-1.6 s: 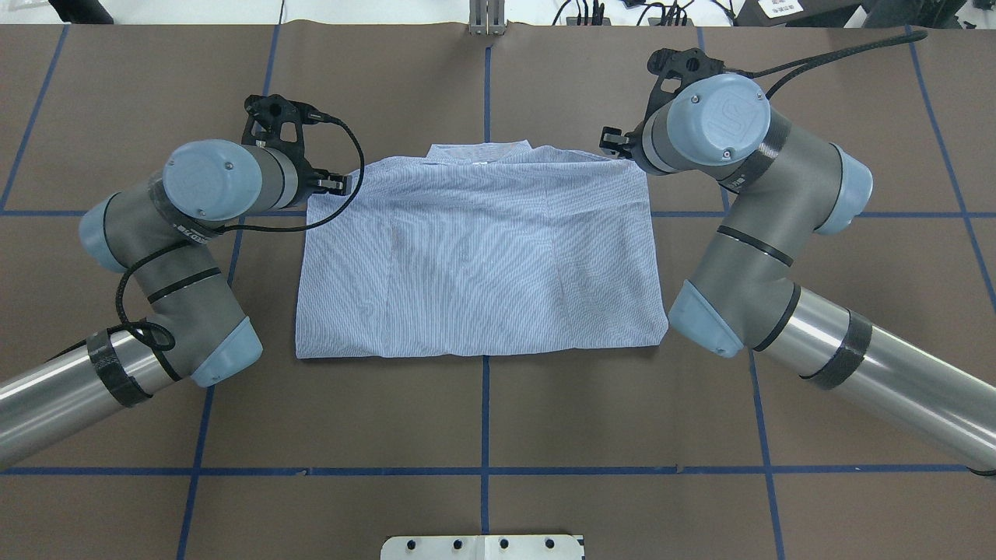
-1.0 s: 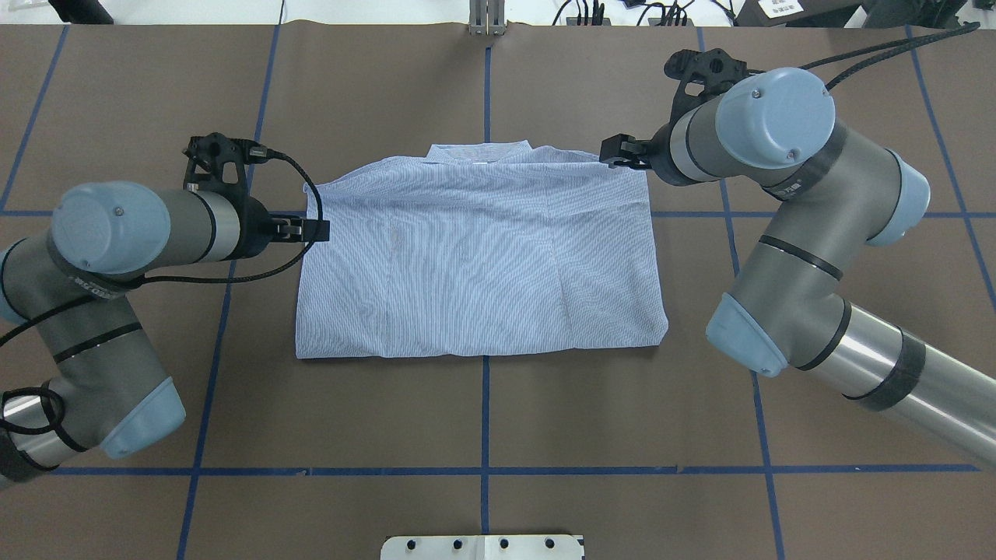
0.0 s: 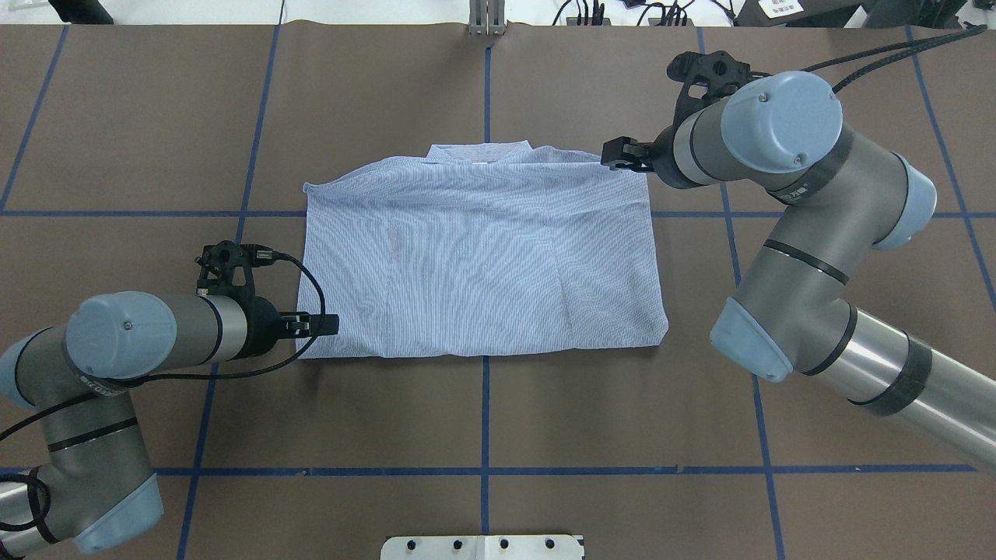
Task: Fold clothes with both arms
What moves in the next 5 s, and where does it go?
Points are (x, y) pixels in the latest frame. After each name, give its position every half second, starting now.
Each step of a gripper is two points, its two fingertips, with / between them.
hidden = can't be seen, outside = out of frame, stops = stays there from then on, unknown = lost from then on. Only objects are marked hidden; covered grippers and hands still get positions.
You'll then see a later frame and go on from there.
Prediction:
light blue striped shirt: (481, 257) (475, 257) (470, 258) (441, 254) (423, 246) (410, 219) (405, 207) stops
robot's left gripper: (286, 326)/(338, 328) (308, 342)/(338, 343) (313, 344)/(314, 344) (253, 269)/(254, 270) (264, 143)/(265, 143) (289, 84)/(295, 86) (227, 59)/(269, 74) (213, 86)/(264, 99) (225, 102)/(275, 114) stops
robot's right gripper: (612, 163)/(672, 173) (612, 165)/(672, 175) (609, 170)/(669, 179) (604, 178)/(664, 187) (598, 186)/(657, 195) (591, 190)/(651, 199) (545, 197)/(603, 213) (504, 202)/(554, 228) (495, 236)/(537, 262) (501, 263)/(538, 284) (497, 268)/(534, 288)

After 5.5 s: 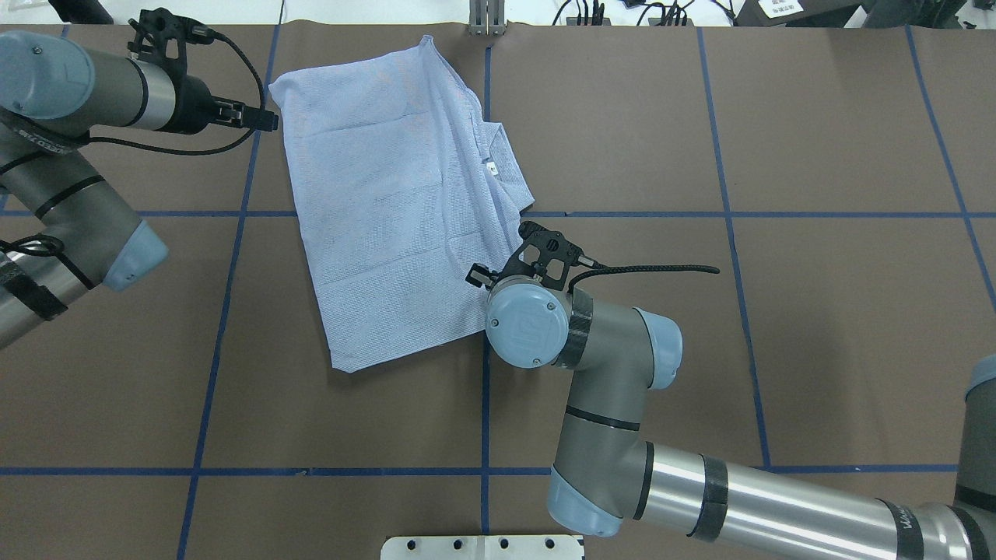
light blue striped shirt: (405, 207) (405, 207) (405, 207) (407, 211) (413, 222) (435, 271) (439, 280) (439, 280) (439, 280) (439, 280) (446, 294)
robot's left gripper: (225, 110)/(275, 122) (224, 111)/(274, 123) (224, 111)/(274, 123) (225, 112)/(275, 124) (234, 117)/(283, 128) (275, 167)/(324, 170) (281, 319)/(330, 311) (315, 416)/(358, 395) (335, 431)/(375, 412) (344, 442)/(382, 425) (364, 437)/(375, 432)
robot's right gripper: (493, 278)/(526, 295) (490, 286)/(523, 304) (495, 290)/(516, 301) (503, 295)/(505, 296) (520, 326)/(522, 327) (523, 384)/(525, 385) (525, 388)/(527, 389) stops

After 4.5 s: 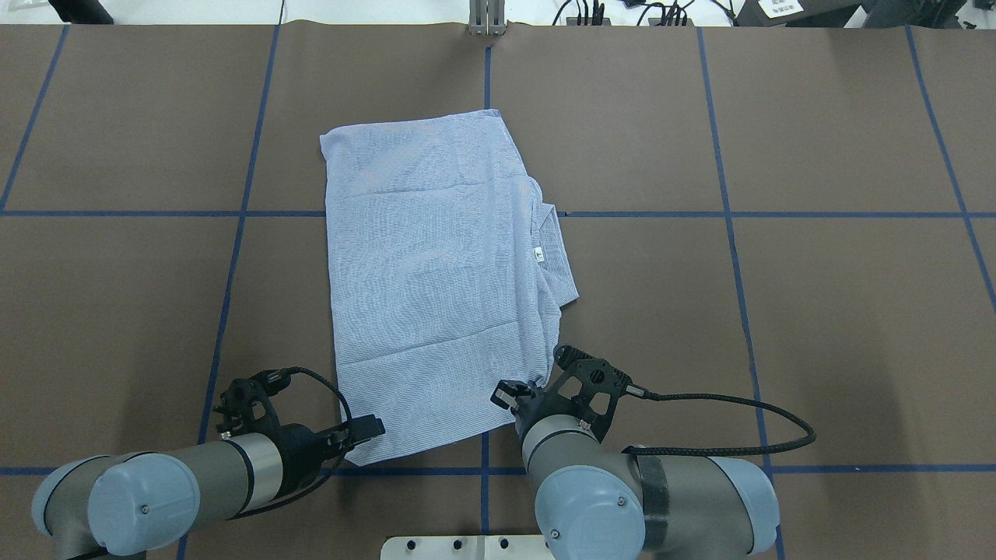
light blue striped shirt: (439, 280) (446, 295) (453, 310) (456, 318) (451, 308) (447, 297) (444, 283) (440, 278) (444, 274) (444, 271) (442, 262)
robot's left gripper: (344, 442)/(382, 425) (364, 437)/(375, 432) (381, 432)/(382, 432) (389, 442)/(389, 441) (375, 404)/(376, 404) (360, 287)/(361, 287) (349, 242)/(349, 241) (350, 240)/(351, 239) (352, 237)/(353, 236) (352, 227)/(352, 226) (319, 192)/(339, 188)
robot's right gripper: (528, 388)/(530, 389) (531, 387)/(533, 388) (540, 391)/(542, 392) (543, 428)/(546, 429) (552, 384)/(554, 385) (547, 299)/(550, 300) (534, 267)/(536, 268) (521, 229)/(523, 230) (504, 197)/(506, 198) (495, 192)/(498, 193) (482, 167)/(515, 176)

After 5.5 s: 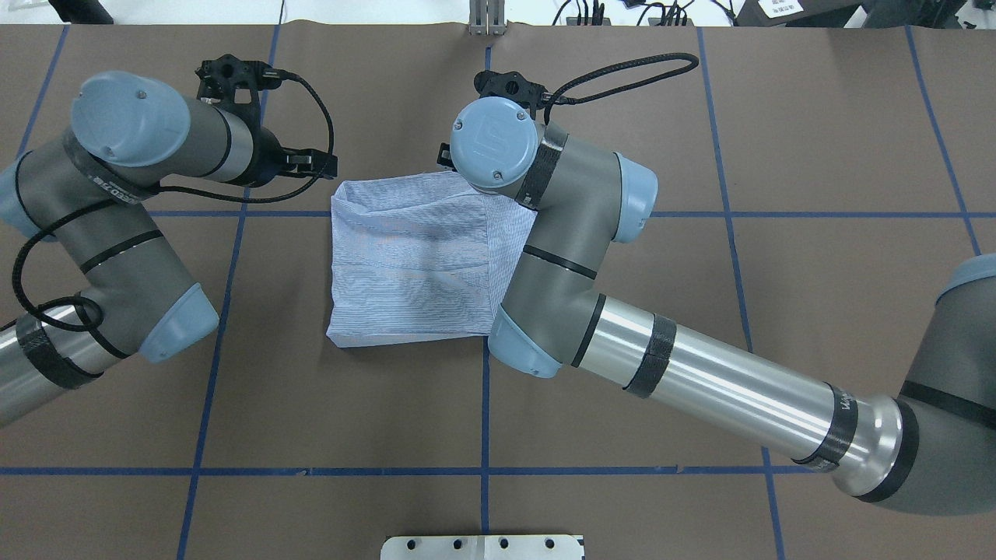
robot's left gripper: (275, 169)/(329, 172) (176, 170)/(234, 188) outside/(35, 205) outside outside outside stops
robot's right gripper: (463, 166)/(520, 181) (519, 174)/(580, 177) (732, 177)/(799, 163) (983, 215)/outside outside outside outside outside outside outside outside

